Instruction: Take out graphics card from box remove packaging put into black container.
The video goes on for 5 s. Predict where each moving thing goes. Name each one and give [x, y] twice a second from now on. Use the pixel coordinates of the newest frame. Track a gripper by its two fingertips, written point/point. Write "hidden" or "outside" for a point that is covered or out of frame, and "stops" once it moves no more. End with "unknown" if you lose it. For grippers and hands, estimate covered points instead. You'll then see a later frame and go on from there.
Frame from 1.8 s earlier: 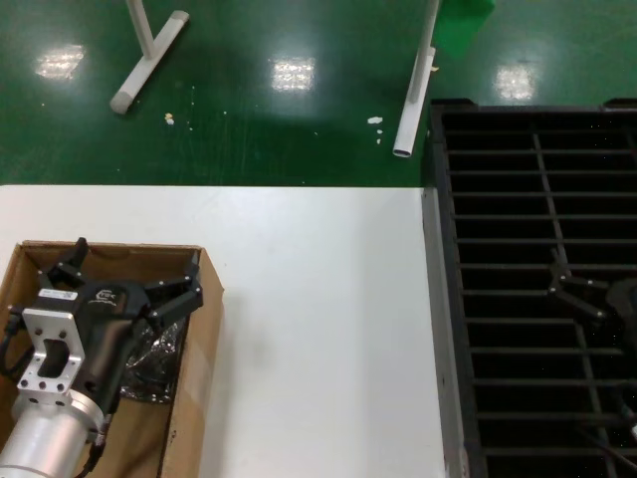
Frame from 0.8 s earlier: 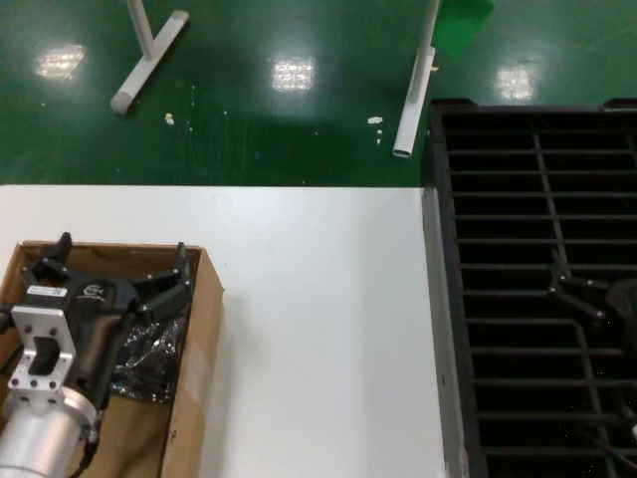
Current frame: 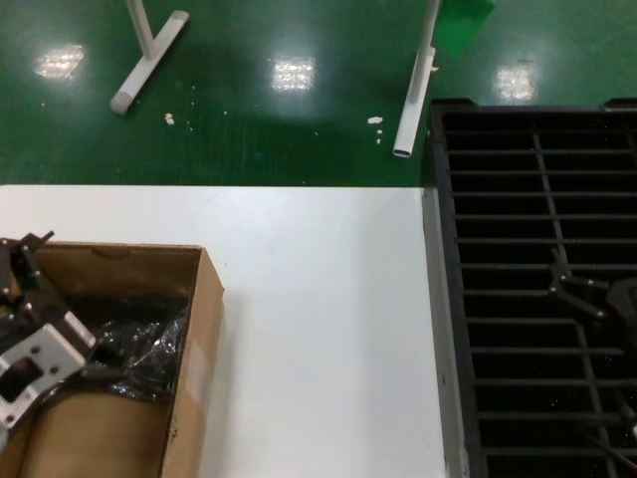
graphics card: [114, 344] [114, 344] [114, 344] [114, 344] [116, 343] [120, 344] [116, 338] [110, 318] [109, 245] [112, 142] [131, 118]
translucent antistatic bag: [116, 341] [116, 341] [116, 341] [116, 341] [118, 340] [121, 341] [119, 335] [116, 317] [124, 243] [137, 137] [150, 116]
left gripper: [52, 234]/[117, 355] [25, 285]/[86, 386] [36, 297]/[95, 385] [56, 298]/[114, 376] [72, 308]/[119, 366] [88, 336]/[102, 354] [83, 338]/[89, 346] [62, 305]/[68, 312] [60, 222]/[66, 228] [73, 117]/[79, 123] [101, 88]/[105, 94]
right gripper: [554, 251]/[635, 217] [554, 251]/[635, 217] [554, 251]/[635, 217] [554, 251]/[635, 217] [554, 251]/[635, 217] [554, 251]/[635, 217] [554, 251]/[635, 217] [554, 251]/[635, 217] [498, 225]/[587, 186] [403, 182]/[505, 133] [260, 187]/[337, 116]

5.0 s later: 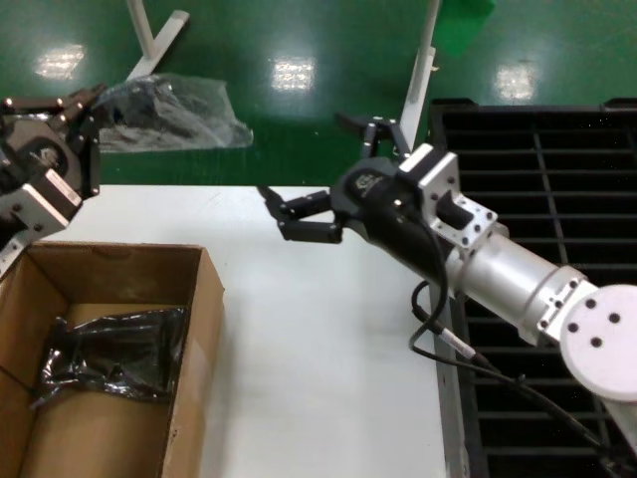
graphics card: [131, 118] [119, 124] [113, 123] [119, 128] [132, 138] [146, 154] [156, 166] [162, 171] [164, 169] [175, 157] [217, 127]
translucent antistatic bag: [150, 116] [136, 122] [132, 123] [135, 128] [142, 138] [149, 154] [156, 167] [162, 171] [163, 166] [164, 156] [164, 128]
left gripper: [101, 88]/[105, 94] [92, 94]/[97, 100] [88, 93]/[93, 99] [95, 97]/[100, 103] [109, 105]/[113, 111] [126, 119]/[130, 125] [134, 130]/[138, 136] [143, 139]/[146, 145] [149, 137]/[152, 143] [146, 131]/[149, 137] [139, 118]/[143, 124]
right gripper: [260, 187]/[337, 116] [227, 161]/[284, 103] [223, 141]/[253, 113] [214, 146]/[229, 140] [209, 151]/[214, 148] [205, 156]/[210, 152] [194, 170]/[206, 160] [193, 167]/[210, 150] [199, 149]/[208, 144] [213, 133]/[220, 126] [251, 102]/[260, 93]

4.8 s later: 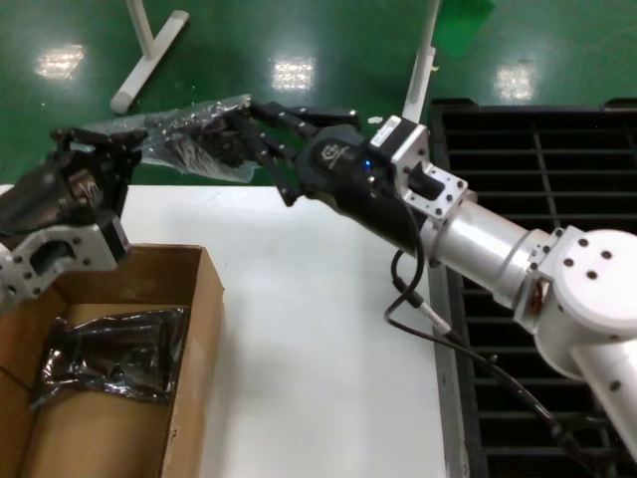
graphics card: [188, 143] [261, 104] [453, 158] [510, 206] [566, 254] [560, 259] [555, 263] [557, 264] [557, 268] [557, 270] [562, 273]
translucent antistatic bag: [169, 142] [156, 108] [234, 25] [232, 16] [231, 8] [225, 6] [250, 2] [252, 2] [247, 2] [252, 2] [261, 0]
left gripper: [143, 131]/[146, 137] [133, 99]/[137, 105] [189, 35]/[196, 39] [199, 19]/[206, 23] [208, 4]/[215, 7] [200, 3]/[207, 6] [227, 1]/[234, 4] [229, 0]/[236, 3] [222, 0]/[229, 3] [227, 0]/[234, 3] [236, 0]/[243, 2]
right gripper: [227, 116]/[237, 108] [287, 80]/[296, 72] [466, 124]/[474, 116] [519, 177]/[525, 168] [571, 229]/[576, 221] [556, 238]/[561, 230] [555, 236]/[560, 228] [555, 239]/[560, 231] [557, 248]/[562, 240] [555, 252]/[560, 244] [565, 260]/[570, 252]

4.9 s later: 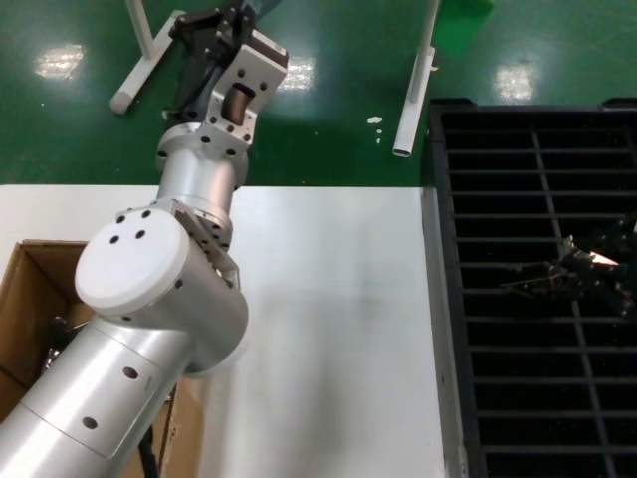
graphics card: [561, 273] [562, 275] [565, 283] [553, 273] [543, 281] [539, 283] [540, 273] [543, 266] [554, 268] [542, 272] [530, 276]
translucent antistatic bag: [262, 0] [258, 0] [258, 0] [247, 3] [223, 7] [225, 7] [228, 10] [229, 13] [226, 18] [217, 21] [208, 24]
black slotted container: [540, 289] [540, 289] [540, 289] [541, 288] [543, 285] [548, 279] stops
left gripper: [237, 0]/[244, 2] [234, 0]/[241, 2] [234, 0]/[241, 2] [222, 1]/[229, 4] [198, 5]/[205, 8] [200, 9]/[207, 12] [200, 13]/[207, 16] [199, 19]/[206, 22] [192, 32]/[199, 35] [181, 37]/[188, 40] [171, 42]/[178, 45]
right gripper: [564, 259]/[569, 251] [569, 263]/[574, 255] [573, 263]/[578, 255] [550, 250]/[554, 242] [533, 265]/[536, 256] [524, 277]/[528, 268] [518, 265]/[523, 254] [516, 256]/[522, 242] [530, 260]/[536, 242] [522, 247]/[528, 226] [513, 235]/[519, 211]

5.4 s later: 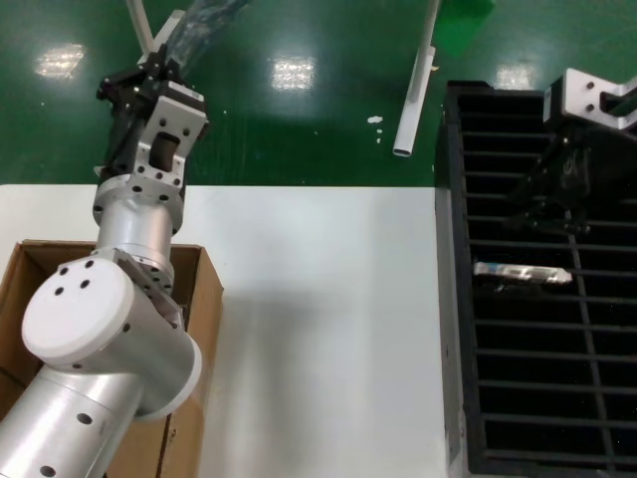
translucent antistatic bag: [201, 27] [270, 55] [232, 200] [273, 213] [314, 230] [336, 252] stops
cardboard box: [102, 362] [102, 362] [102, 362] [115, 362] [126, 362] stops
dark bagged graphics card: hidden [111, 356] [111, 356] [128, 356] [142, 355] stops
left gripper: [162, 46]/[169, 49] [236, 80]/[243, 83] [218, 214]/[227, 217] [260, 203]/[272, 205] [299, 197]/[321, 196] [296, 144]/[361, 145] [252, 20]/[361, 37] [231, 28]/[348, 46] [205, 58]/[320, 72] [170, 107]/[283, 119] [132, 165]/[244, 176]
right gripper: [506, 225]/[512, 198] [545, 104]/[550, 37] [550, 30]/[587, 0] [529, 61]/[571, 0] [512, 86]/[556, 0] [507, 59]/[567, 0] [498, 0]/[597, 0] [450, 9]/[558, 0] [415, 57]/[531, 0] [439, 119]/[553, 46] [488, 176]/[591, 122]

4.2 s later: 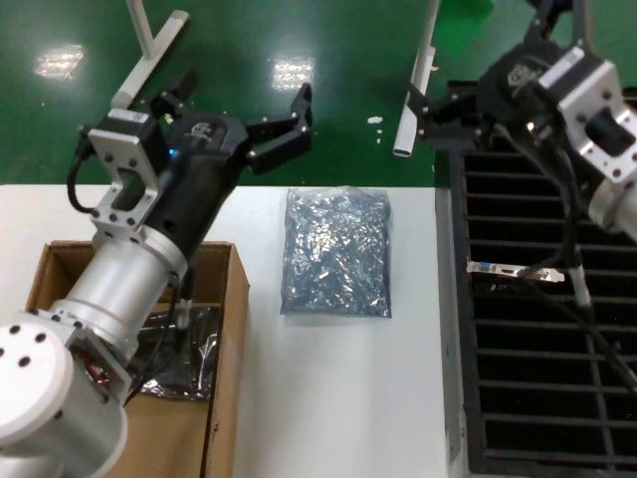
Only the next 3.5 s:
left gripper: [193, 73]/[307, 85] [155, 130]/[267, 142] [117, 188]/[228, 199] [87, 234]/[197, 245] stops
right gripper: [409, 85]/[530, 0] [458, 142]/[568, 76] [507, 198]/[606, 153] [547, 244]/[635, 214] stops

